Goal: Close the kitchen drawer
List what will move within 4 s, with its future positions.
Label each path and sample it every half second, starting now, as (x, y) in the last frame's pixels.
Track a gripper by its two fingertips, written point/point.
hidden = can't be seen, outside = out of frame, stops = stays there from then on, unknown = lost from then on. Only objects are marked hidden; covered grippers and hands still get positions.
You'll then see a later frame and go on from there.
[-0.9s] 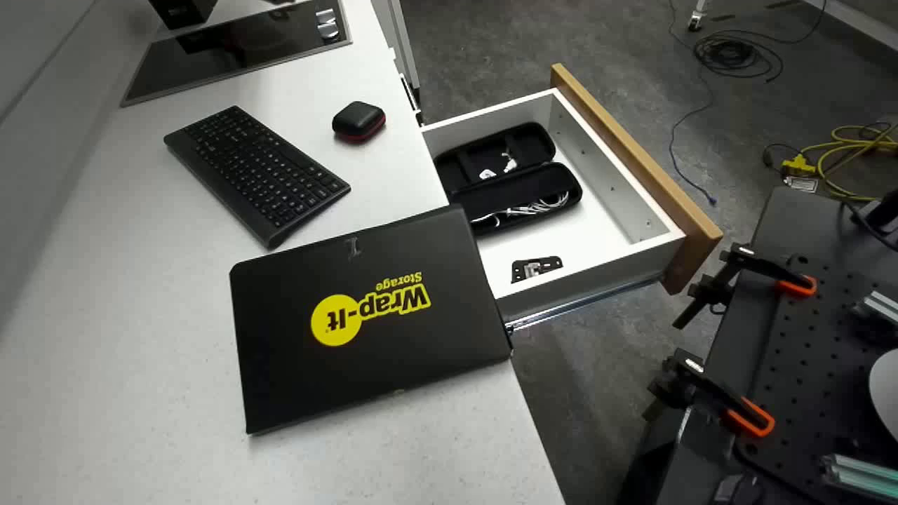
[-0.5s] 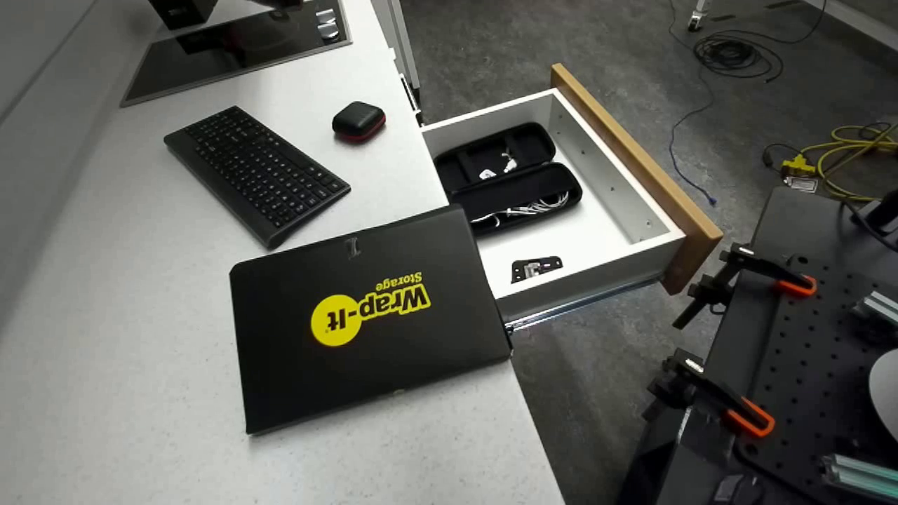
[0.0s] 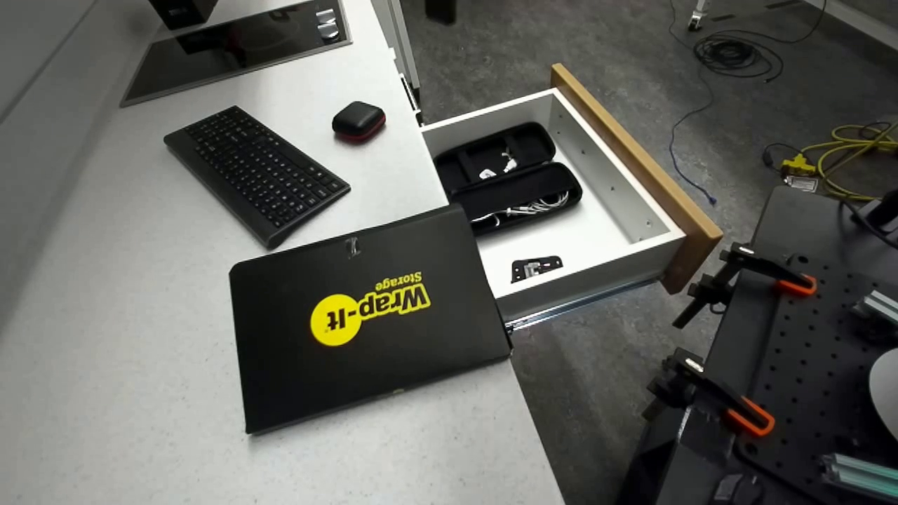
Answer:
white drawer with wooden front: (564, 199) (564, 199) (564, 199) (564, 199) (564, 199) (532, 209) (479, 224) (433, 238) (420, 241)
black robot gripper: (441, 21)/(500, 0) (546, 37)/(601, 11) (570, 63)/(624, 38) (588, 90)/(641, 67) (610, 109)/(662, 91) (589, 130)/(640, 114) (540, 153)/(588, 137) (500, 172)/(546, 156) (498, 174)/(543, 159)

